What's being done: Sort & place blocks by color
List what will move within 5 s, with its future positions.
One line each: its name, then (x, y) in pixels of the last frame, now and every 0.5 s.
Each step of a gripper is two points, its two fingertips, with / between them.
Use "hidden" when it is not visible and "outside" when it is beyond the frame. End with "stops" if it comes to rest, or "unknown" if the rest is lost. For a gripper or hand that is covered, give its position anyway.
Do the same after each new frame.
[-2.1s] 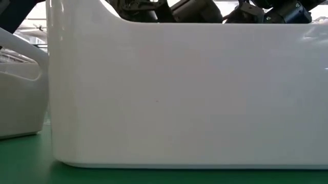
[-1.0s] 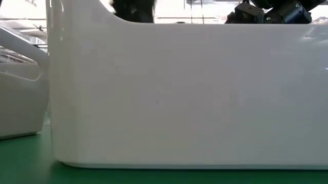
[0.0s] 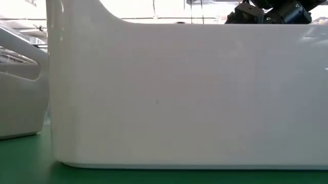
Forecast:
left gripper: (74, 87)/(92, 87) (78, 79)/(94, 79) (81, 72)/(97, 72) (111, 65)/(126, 63) (129, 69)/(144, 66) (137, 75)/(152, 73) (143, 82)/(159, 79) (148, 88)/(164, 85) (146, 91)/(162, 89) (146, 92)/(161, 89) (149, 89)/(164, 86)
right gripper: (208, 56)/(223, 66) (208, 56)/(223, 66) (208, 56)/(223, 66) (208, 56)/(223, 66) (196, 48)/(209, 61) (188, 42)/(201, 58) (185, 40)/(197, 57) (185, 45)/(198, 61) (198, 77)/(213, 84) outside outside

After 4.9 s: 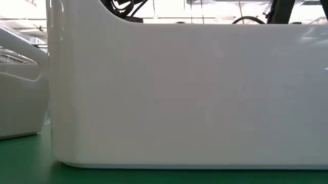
left gripper: (146, 92)/(161, 89) (161, 77)/(174, 70) (169, 69)/(181, 59) (175, 62)/(186, 49) (179, 57)/(189, 41) (173, 61)/(184, 48) (149, 71)/(164, 65) (99, 72)/(114, 71) (70, 83)/(86, 83) (63, 85)/(82, 85) (64, 78)/(86, 78)
right gripper: outside (200, 77)/(215, 82) (196, 70)/(210, 78) (191, 63)/(203, 73) (187, 56)/(197, 69) (188, 57)/(199, 70) (200, 65)/(214, 73) (234, 76)/(251, 80) (246, 79)/(264, 82) stops

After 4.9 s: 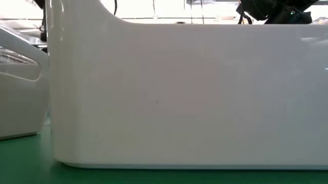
left gripper: (61, 79)/(85, 79) (74, 72)/(92, 72) (82, 87)/(100, 87) outside outside outside outside outside outside outside outside
right gripper: (246, 79)/(264, 82) (241, 79)/(259, 82) (233, 79)/(251, 82) (225, 87)/(243, 90) (223, 89)/(241, 92) stops

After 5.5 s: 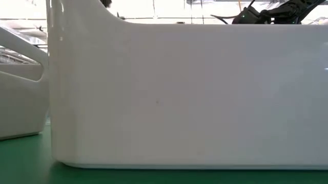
left gripper: (90, 77)/(105, 77) (81, 57)/(96, 57) (64, 64)/(79, 63) (53, 88)/(68, 86) (54, 86)/(73, 83) (85, 74)/(103, 72) (108, 77)/(126, 75) (128, 84)/(146, 82) outside outside outside
right gripper: (223, 89)/(241, 92) (222, 80)/(239, 84) (198, 58)/(211, 69) (191, 46)/(202, 59) (191, 46)/(202, 59) (200, 62)/(213, 71) (212, 72)/(225, 79) (223, 79)/(238, 84) (221, 77)/(236, 82) stops

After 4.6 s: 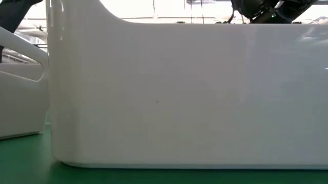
brown cardboard box: hidden hidden hidden hidden hidden hidden hidden (192, 42) (193, 35) hidden hidden
left gripper: outside outside outside (159, 79)/(174, 72) (167, 70)/(182, 61) (173, 59)/(191, 44) (174, 49)/(196, 30) (178, 43)/(192, 29) (179, 33)/(188, 21) (174, 43)/(194, 29) (172, 41)/(193, 16)
right gripper: (220, 77)/(236, 82) (220, 77)/(236, 82) (220, 77)/(236, 82) (220, 77)/(236, 82) (205, 60)/(220, 73) (193, 32)/(203, 56) (191, 16)/(197, 43) (191, 15)/(197, 43) (191, 10)/(197, 39) (191, 24)/(199, 46) (192, 35)/(201, 46)

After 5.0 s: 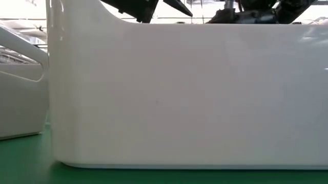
brown cardboard box: hidden hidden (192, 1) (191, 12) hidden hidden hidden hidden hidden hidden hidden
left gripper: (172, 41)/(193, 16) (162, 48)/(185, 27) (153, 55)/(178, 39) (147, 58)/(173, 43) (146, 67)/(170, 56) (155, 73)/(175, 63) (150, 80)/(168, 73) outside outside outside outside
right gripper: (192, 35)/(201, 46) (195, 19)/(206, 26) (197, 3)/(210, 5) (197, 12)/(213, 16) (189, 46)/(213, 49) outside outside (217, 61)/(237, 64) (218, 72)/(235, 74) stops

